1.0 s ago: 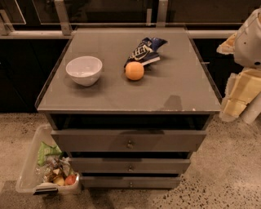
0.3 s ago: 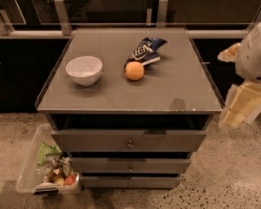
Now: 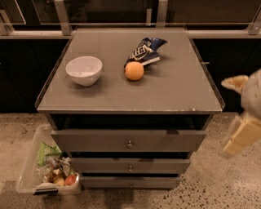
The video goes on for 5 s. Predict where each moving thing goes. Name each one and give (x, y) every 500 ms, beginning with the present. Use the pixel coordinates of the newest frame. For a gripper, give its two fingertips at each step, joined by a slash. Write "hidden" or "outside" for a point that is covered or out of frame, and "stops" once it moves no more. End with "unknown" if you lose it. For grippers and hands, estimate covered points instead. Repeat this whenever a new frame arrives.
robot gripper: (222, 83)/(225, 156) (218, 104)/(219, 170) (215, 124)/(214, 185) (211, 126)/(207, 185) (194, 129)/(191, 184) (180, 128)/(178, 180) (173, 122)/(171, 170) (171, 119)/(168, 164) (173, 120)/(170, 163) (174, 119)/(169, 163) (175, 123)/(173, 167)

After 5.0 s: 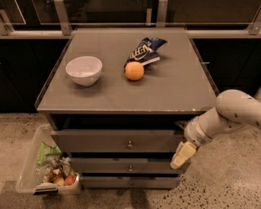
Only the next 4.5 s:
grey drawer with metal knob: (129, 134) (129, 138) (129, 140) (129, 141) (129, 142) (129, 142) (129, 142) (129, 143) (129, 144) (128, 147)
robot gripper: (175, 123)/(173, 167) (184, 132)/(185, 180) (185, 134)/(187, 183) (182, 132)/(184, 182) (179, 130)/(181, 180) (179, 132)/(181, 182) (179, 138)/(181, 187) (181, 141)/(183, 191) (182, 142)/(184, 193) (186, 148)/(189, 200)

